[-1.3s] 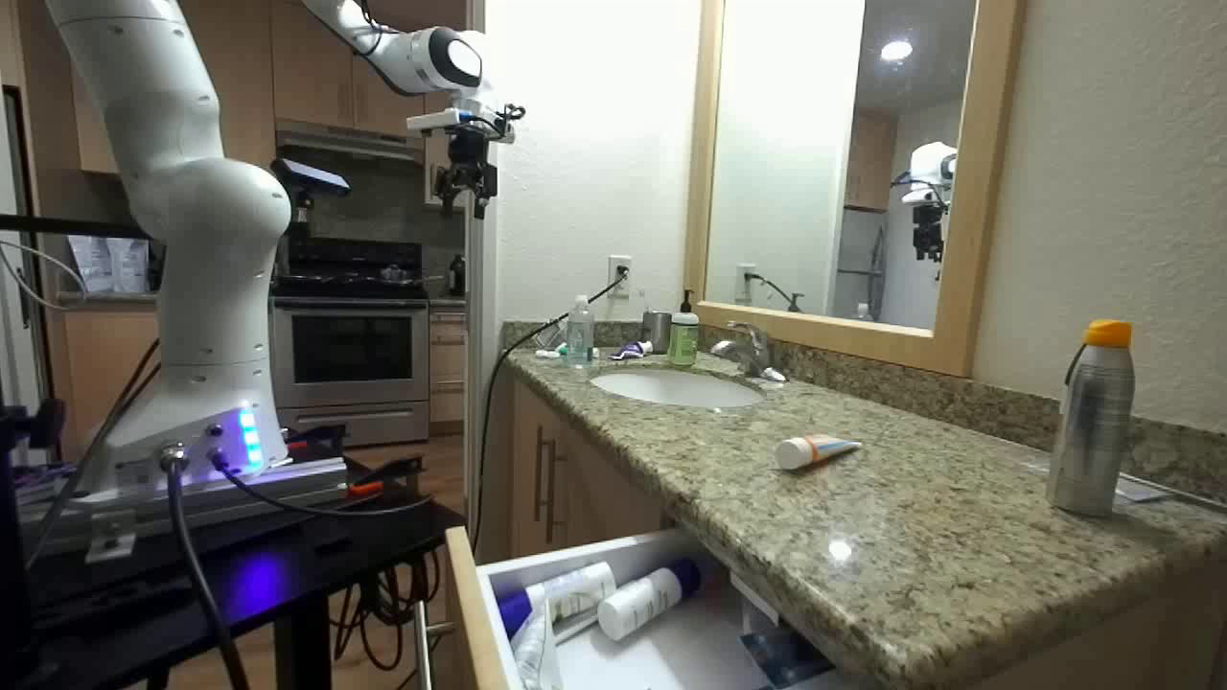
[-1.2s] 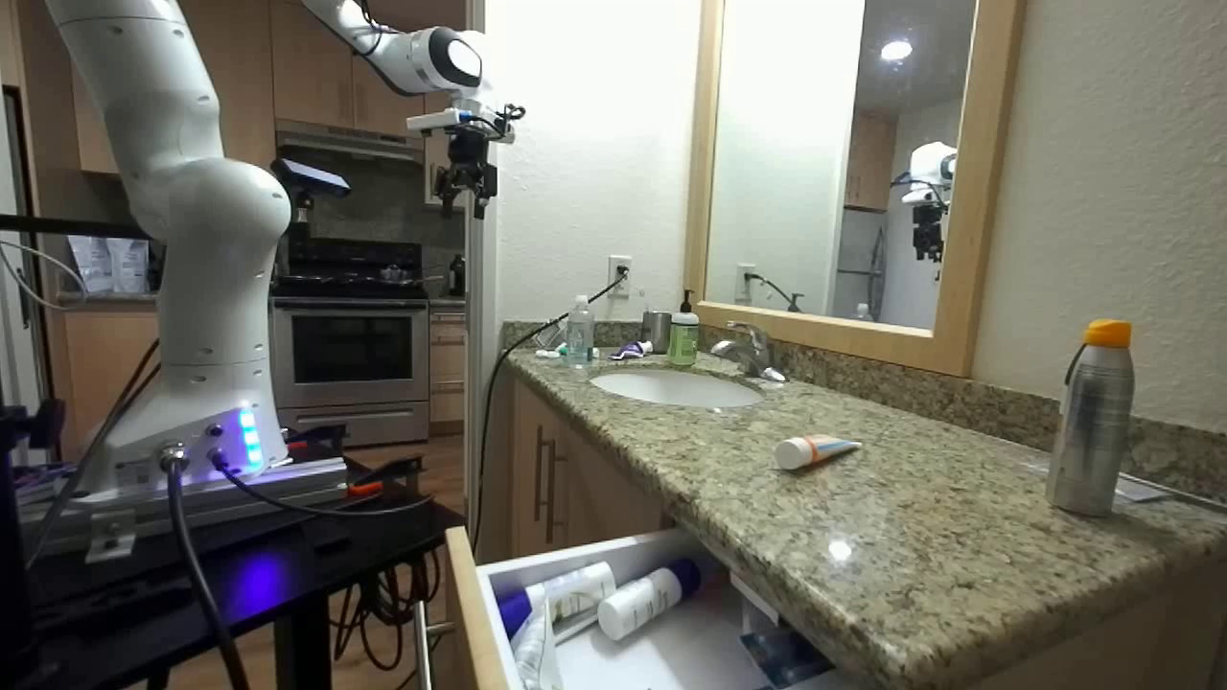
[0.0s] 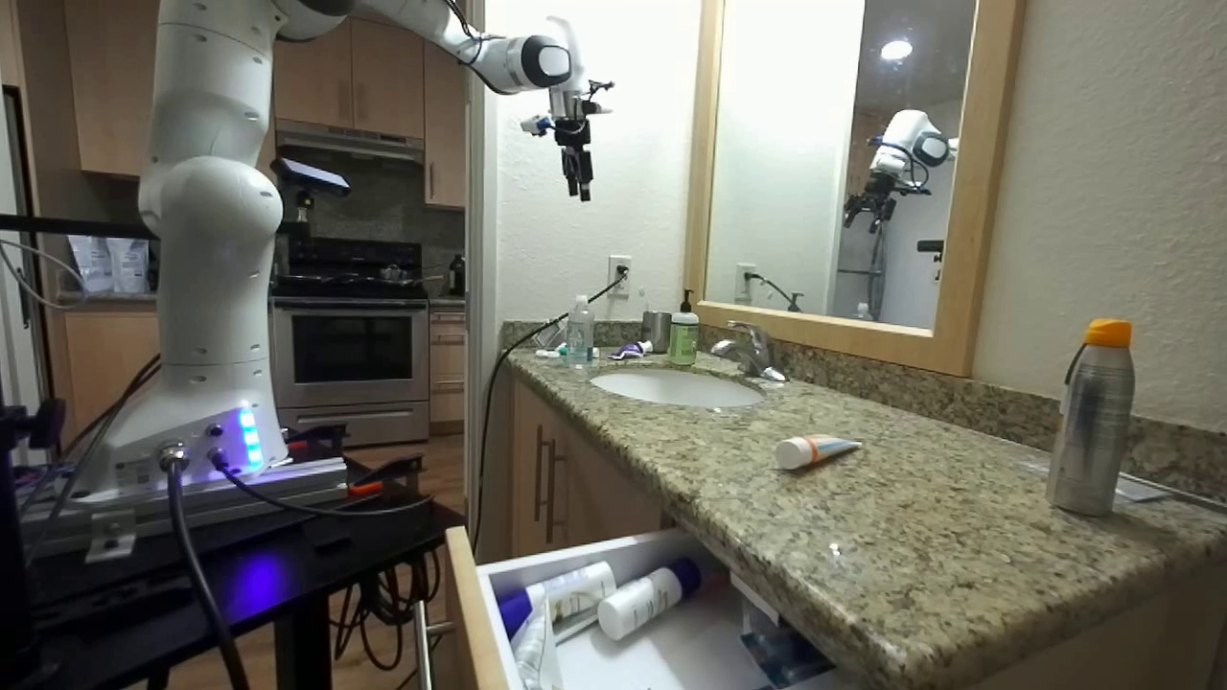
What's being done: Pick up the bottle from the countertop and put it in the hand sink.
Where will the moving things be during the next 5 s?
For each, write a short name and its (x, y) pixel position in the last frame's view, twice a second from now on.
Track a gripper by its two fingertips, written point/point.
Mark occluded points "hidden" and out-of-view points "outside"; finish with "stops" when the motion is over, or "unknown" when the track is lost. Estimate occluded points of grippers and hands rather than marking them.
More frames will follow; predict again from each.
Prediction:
gripper: (587, 201)/(575, 196) (629, 239)/(629, 229) (645, 245)/(650, 234) (651, 265)/(669, 253) (665, 277)/(692, 261) (667, 283)/(696, 268) (673, 300)/(703, 285) (672, 307)/(703, 295) (663, 303)/(692, 290) (661, 303)/(689, 289) (671, 306)/(700, 291)

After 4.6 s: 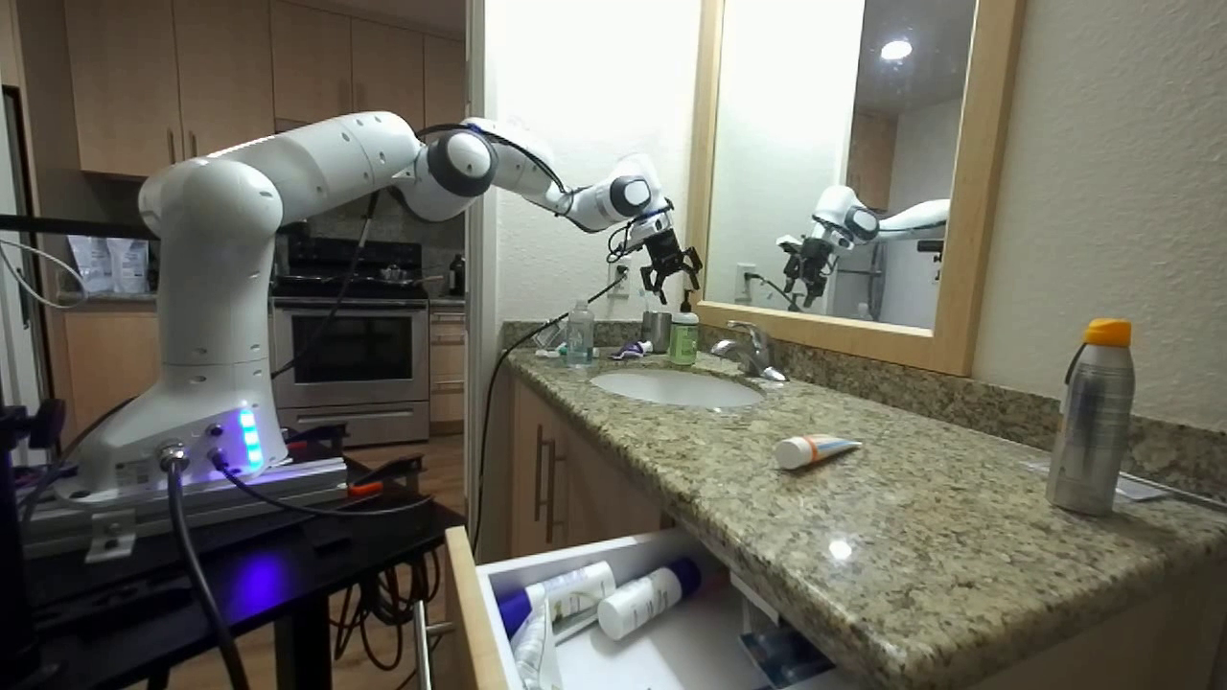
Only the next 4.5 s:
green pump soap bottle: (684, 332) (684, 332) (686, 332) (697, 331) (692, 293) (690, 334) (688, 374) (687, 412) (697, 412) (700, 412)
gripper: (666, 303)/(695, 289) (672, 307)/(698, 294) (681, 308)/(693, 302) (684, 307)/(691, 304) (682, 266)/(690, 263) (708, 203)/(718, 201) (769, 195)/(780, 192) (774, 203)/(797, 196) stops

